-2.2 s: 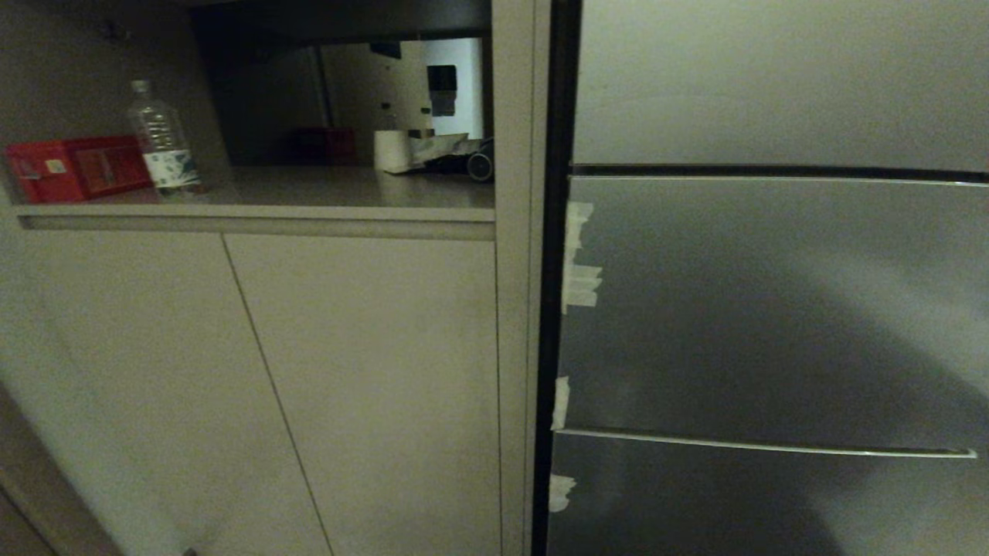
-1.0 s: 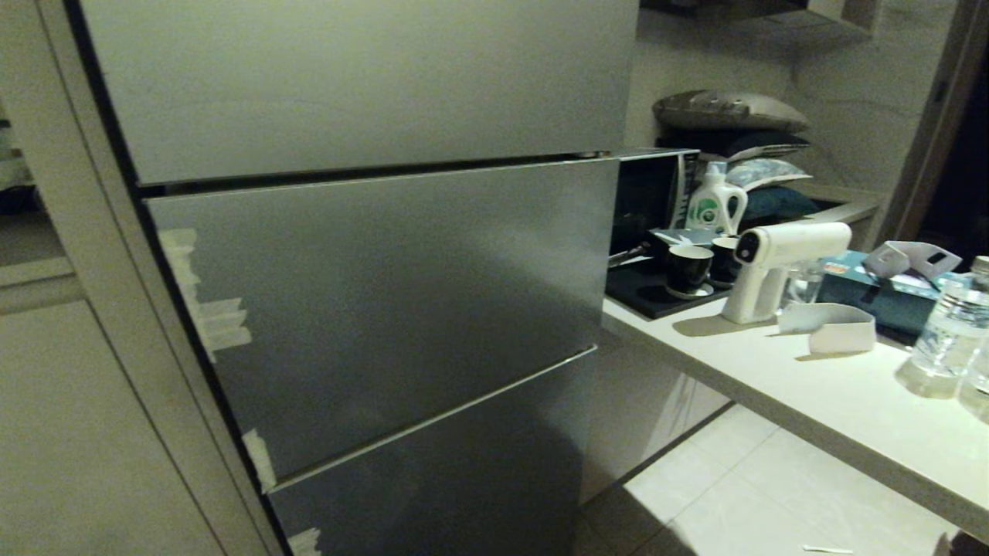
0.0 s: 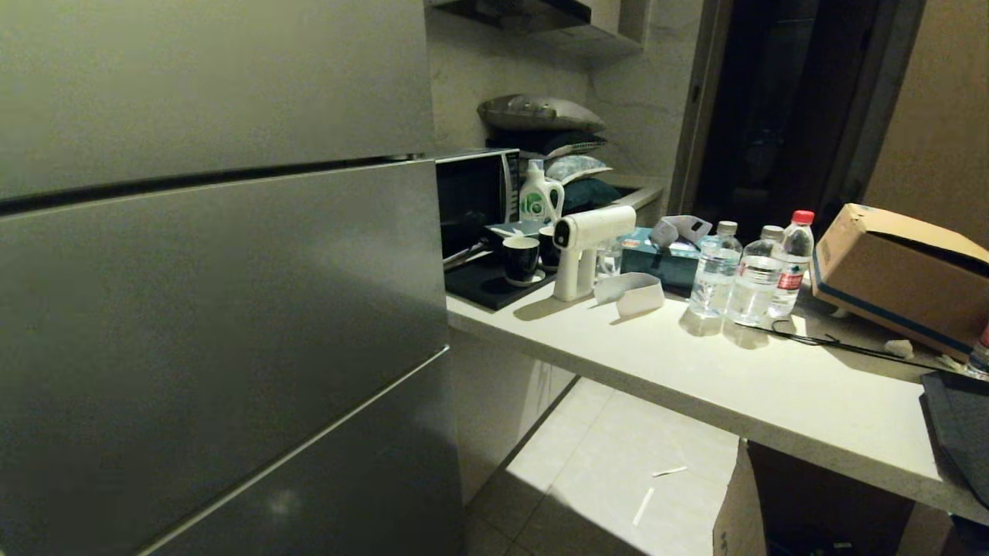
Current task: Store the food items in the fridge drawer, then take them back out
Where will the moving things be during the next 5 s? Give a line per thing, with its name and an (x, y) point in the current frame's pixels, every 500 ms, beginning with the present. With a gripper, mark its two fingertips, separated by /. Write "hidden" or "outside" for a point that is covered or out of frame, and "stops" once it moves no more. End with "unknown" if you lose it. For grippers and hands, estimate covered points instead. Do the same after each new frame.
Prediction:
silver fridge door with tape tabs: (232, 314) (253, 304) (263, 297) stops
robot's left gripper: outside outside outside outside outside (11, 347)/(14, 346) (41, 327)/(43, 326) (30, 335)/(33, 334) (21, 326)/(24, 324) (30, 315)/(33, 314) (62, 316)/(64, 315)

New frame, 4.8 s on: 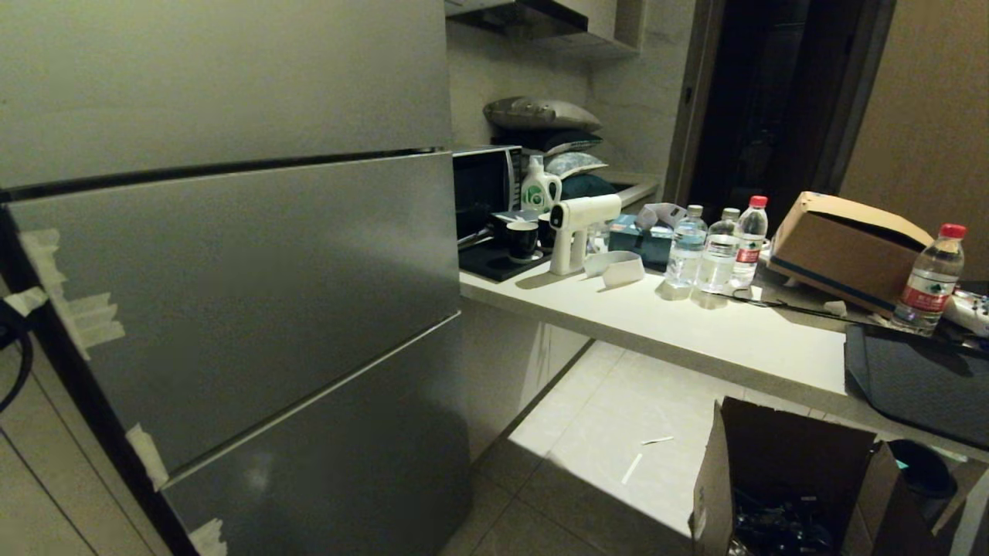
silver fridge door with tape tabs: (263, 297) (266, 297) (267, 297) (265, 297) (261, 297) (261, 297) (261, 297) (262, 297) (267, 297) (272, 300) (280, 306)
robot's left gripper: (52, 314)/(54, 313) (77, 315)/(79, 314) (100, 324)/(102, 323) (103, 338)/(105, 336) (23, 342)/(25, 341) outside/(1, 347) (42, 331)/(45, 330) (75, 324)/(77, 323) (106, 327)/(108, 326) (122, 336)/(124, 334) (127, 365)/(129, 364)

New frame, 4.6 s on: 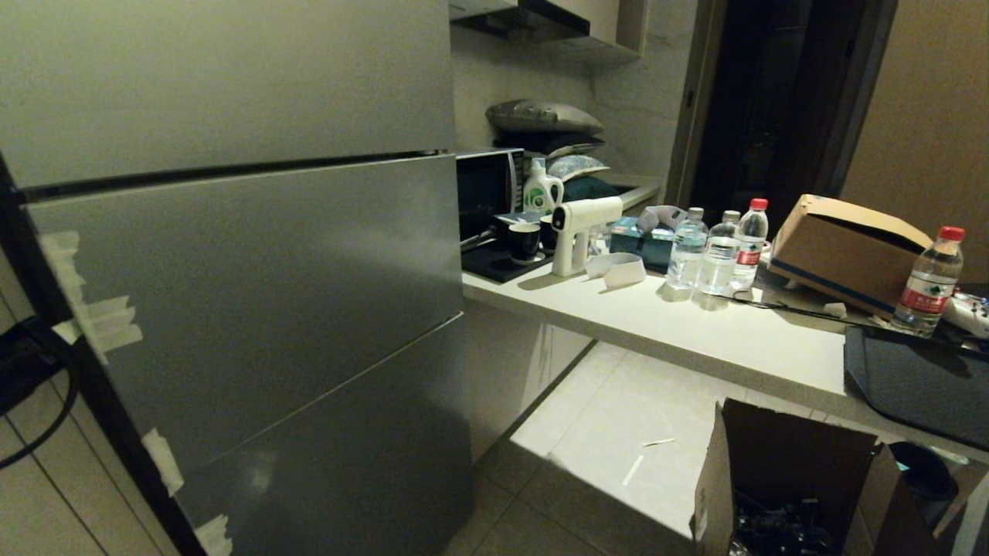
silver fridge door with tape tabs: (274, 301) (282, 307) (295, 315) (356, 335) (509, 315) (567, 289) (589, 273) (594, 274) (666, 281) (798, 292) (916, 307)
robot's left gripper: (122, 339)/(124, 337) (129, 370)/(131, 369) (145, 370)/(148, 370) (147, 386)/(149, 386) (76, 489)/(79, 489) outside outside outside stops

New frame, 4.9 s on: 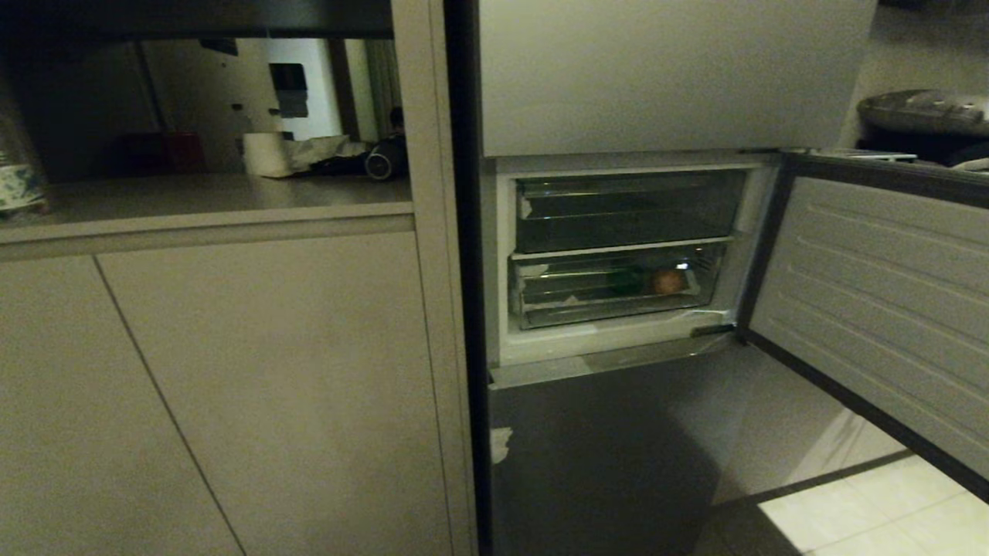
silver fridge door with tape tabs: (912, 301) (947, 344) (981, 386) stops
robot's right gripper: outside outside outside outside (820, 391)/(862, 377) (713, 325)/(767, 316) (694, 323)/(754, 317) (679, 311)/(740, 308) (679, 302)/(741, 302) (673, 300)/(734, 300) (667, 298)/(726, 300)

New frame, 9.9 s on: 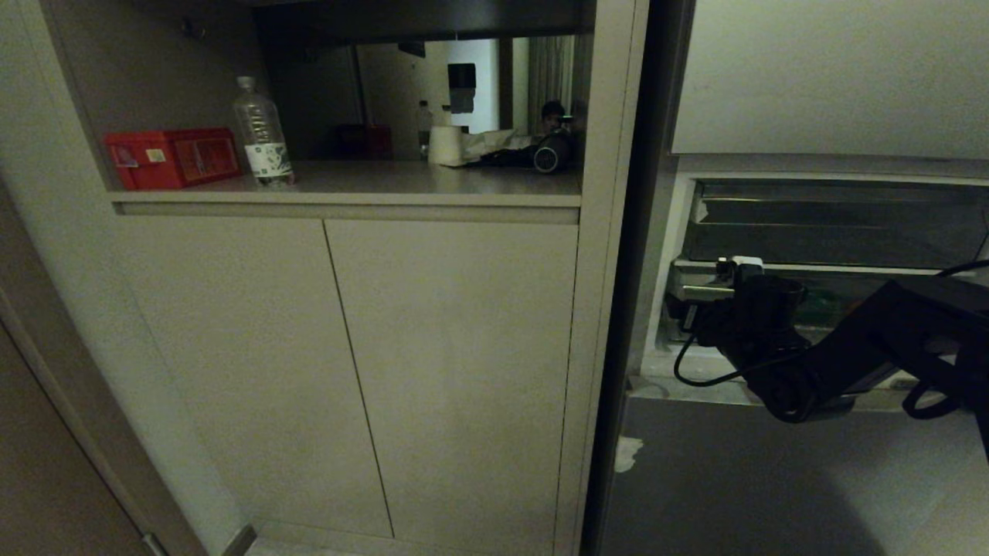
robot's right gripper: (668, 290)/(726, 296) (669, 289)/(726, 295) (679, 290)/(736, 298) (685, 290)/(743, 299) (668, 289)/(725, 297) (665, 288)/(723, 296) (672, 291)/(688, 293) (670, 291)/(672, 291) (676, 297)/(694, 300) (674, 290)/(716, 295) (665, 290)/(715, 296)

